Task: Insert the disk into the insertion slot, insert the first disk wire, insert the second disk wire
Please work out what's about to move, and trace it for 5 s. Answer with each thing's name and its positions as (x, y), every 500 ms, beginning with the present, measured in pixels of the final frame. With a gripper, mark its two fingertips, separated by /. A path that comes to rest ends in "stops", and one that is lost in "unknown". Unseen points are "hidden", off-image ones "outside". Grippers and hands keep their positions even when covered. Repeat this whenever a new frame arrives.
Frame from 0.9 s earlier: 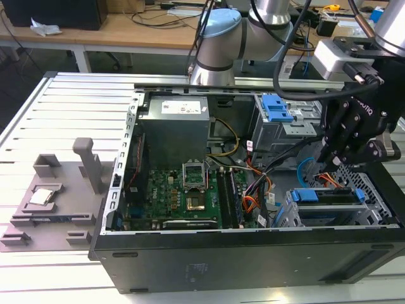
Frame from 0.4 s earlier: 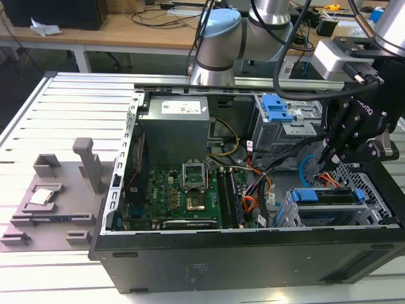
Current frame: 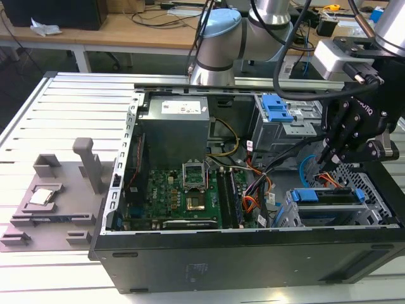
gripper: (322, 162)/(324, 166) (326, 163)/(328, 166) (331, 171)/(333, 174) (330, 173)/(332, 177) (329, 175)/(331, 179) (328, 177)/(330, 180) (327, 178)/(329, 181) (326, 179)/(328, 182) (326, 180)/(327, 184) stops

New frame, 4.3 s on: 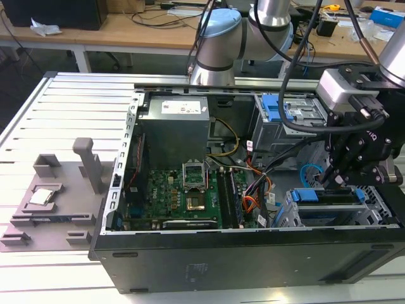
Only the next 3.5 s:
gripper: (325, 181)/(327, 184) (326, 182)/(328, 185) (327, 183)/(329, 186) (326, 185)/(328, 188) (326, 186)/(328, 190) (326, 187)/(328, 191) (324, 186)/(328, 193) (330, 176)/(335, 184)

